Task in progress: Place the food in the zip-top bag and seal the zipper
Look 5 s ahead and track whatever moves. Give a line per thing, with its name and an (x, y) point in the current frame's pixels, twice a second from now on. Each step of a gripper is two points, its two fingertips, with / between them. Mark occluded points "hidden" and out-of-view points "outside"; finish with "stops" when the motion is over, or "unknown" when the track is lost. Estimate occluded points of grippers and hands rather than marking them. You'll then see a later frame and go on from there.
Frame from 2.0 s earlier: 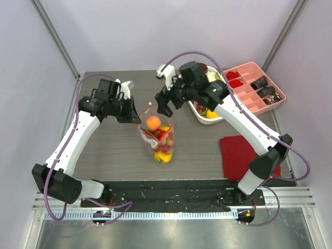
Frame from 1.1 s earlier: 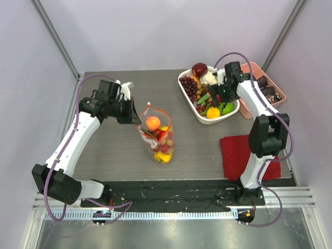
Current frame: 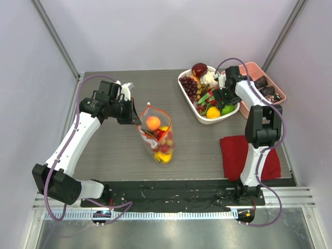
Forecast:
clear zip-top bag with orange zipper: (157, 135) (157, 135) (156, 135) (152, 134) (148, 134) (146, 135) (146, 138) (147, 139) (149, 141) stops
orange peach: (153, 123) (153, 123) (152, 123) (147, 123) (142, 123) (140, 124) (142, 125) (144, 127) stops
small green toy watermelon: (226, 108) (225, 89) (205, 80) (187, 98) (170, 116) (159, 127) (160, 132) (162, 136) (162, 140) stops
yellow bell pepper: (163, 156) (163, 156) (161, 156) (155, 156) (148, 155) (142, 158) (141, 159) (139, 160) stops
yellow mango: (163, 131) (163, 131) (160, 132) (148, 135) (135, 138) (128, 140) (129, 141) (131, 141) stops
bunch of red lychees: (163, 142) (163, 142) (162, 142) (155, 141) (147, 141) (143, 143) (144, 145) (144, 147) stops
robot's right gripper: (221, 110)/(233, 105) (222, 92)/(235, 87) (190, 82)/(202, 73) (154, 117)/(160, 103) (158, 126)/(166, 108) (172, 114)/(184, 103) (170, 121)/(178, 115) (172, 130)/(179, 126) (173, 122)/(173, 122) (173, 133)/(182, 129) (176, 129)/(185, 126)

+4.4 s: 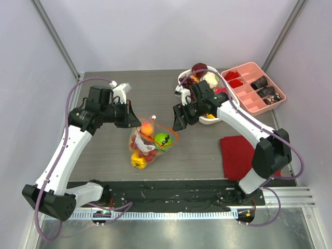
clear zip-top bag with orange zipper: (150, 142) (149, 142) (148, 142) (152, 139) (155, 145) (155, 150) (155, 148) (155, 147) (155, 147) (154, 147) (151, 145)
orange peach: (147, 129) (146, 129) (144, 129) (146, 128) (145, 137) (143, 145) (142, 145) (142, 146) (141, 147) (141, 146) (138, 147)
small green toy watermelon: (163, 142) (162, 141) (161, 141) (163, 136) (164, 137) (164, 137) (164, 137) (164, 136) (163, 136) (162, 135) (160, 131)
yellow bell pepper: (139, 160) (137, 161) (137, 161) (147, 160) (159, 166) (163, 169) (166, 165) (169, 162) (169, 162) (168, 161) (164, 159)
yellow mango: (135, 142) (133, 142) (132, 143) (139, 144) (143, 156) (141, 162) (143, 160) (144, 159) (144, 160) (144, 161) (142, 163)
bunch of red lychees: (145, 149) (144, 149) (143, 149) (149, 148) (155, 154) (156, 157) (157, 155) (157, 154) (157, 154) (156, 154) (154, 151)
robot's left gripper: (141, 124)/(141, 124) (141, 124)/(141, 124) (141, 123)/(141, 123) (142, 124)/(142, 124) (149, 140)/(150, 140) (134, 127)/(146, 137) (115, 128)/(123, 136) (123, 129)/(127, 144) (131, 132)/(132, 144) (133, 134)/(134, 138) (133, 134)/(133, 134)
robot's right gripper: (173, 131)/(181, 126) (175, 132)/(184, 129) (172, 131)/(181, 131) (175, 136)/(175, 136) (169, 127)/(169, 127) (167, 126)/(167, 126) (165, 125)/(165, 125) (161, 124)/(161, 124) (160, 124)/(160, 124) (160, 123)/(160, 123) (158, 125)/(156, 107)

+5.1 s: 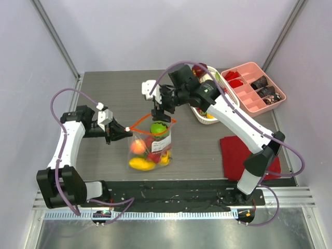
clear zip-top bag with orange zipper: (150, 144) (149, 144) (148, 144) (148, 144) (147, 142) (148, 137) (148, 137) (146, 138) (143, 139) (141, 139) (143, 137)
orange peach: (138, 147) (135, 145) (135, 144) (135, 144) (134, 142) (135, 138) (134, 137) (131, 138) (130, 139) (129, 140) (130, 135)
yellow bell pepper: (163, 158) (160, 157) (159, 156) (159, 156) (157, 154) (156, 146) (156, 147) (153, 150) (150, 151) (147, 152) (147, 153)
yellow mango: (142, 164) (138, 161) (137, 160) (136, 160) (135, 158) (136, 149) (135, 149) (132, 151) (130, 153) (129, 155) (127, 149)
bunch of red lychees: (154, 150) (152, 148) (151, 148) (151, 148) (150, 146) (150, 140) (151, 140) (149, 141) (146, 142) (144, 143) (144, 143)
robot's left gripper: (133, 134)/(133, 134) (132, 132)/(132, 132) (132, 132)/(132, 132) (131, 132)/(131, 132) (130, 129)/(130, 129) (129, 127)/(129, 127) (127, 126)/(127, 126) (126, 125)/(126, 125) (126, 125)/(126, 125) (127, 124)/(127, 124) (125, 119)/(126, 126)
robot's right gripper: (153, 120)/(153, 102) (131, 131)/(131, 115) (125, 131)/(125, 123) (128, 128)/(128, 127) (138, 125)/(138, 124) (156, 123)/(156, 123) (173, 121)/(173, 120) (185, 123)/(185, 120) (163, 123)/(163, 107) (149, 126)/(148, 121) (150, 126)/(150, 126)

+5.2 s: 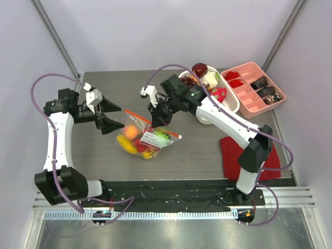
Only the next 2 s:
clear zip-top bag with orange zipper: (145, 135) (152, 114) (149, 105) (145, 117) (147, 121)
orange peach: (130, 132) (149, 109) (155, 99) (157, 113) (163, 117)
small green toy watermelon: (162, 136) (152, 118) (142, 109) (144, 131) (149, 136)
yellow bell pepper: (147, 153) (155, 134) (147, 118) (133, 111) (133, 114)
yellow mango: (127, 144) (154, 118) (160, 101) (148, 99) (147, 101)
bunch of red lychees: (144, 144) (154, 124) (152, 110) (147, 114) (149, 117)
robot's left gripper: (121, 110)/(125, 125) (107, 106)/(119, 110) (105, 100)/(118, 105) (102, 102)/(117, 106) (105, 111)/(119, 112)
robot's right gripper: (153, 126)/(153, 126) (156, 110)/(156, 110) (142, 81)/(142, 81) (156, 129)/(156, 129) (159, 132)/(168, 140)

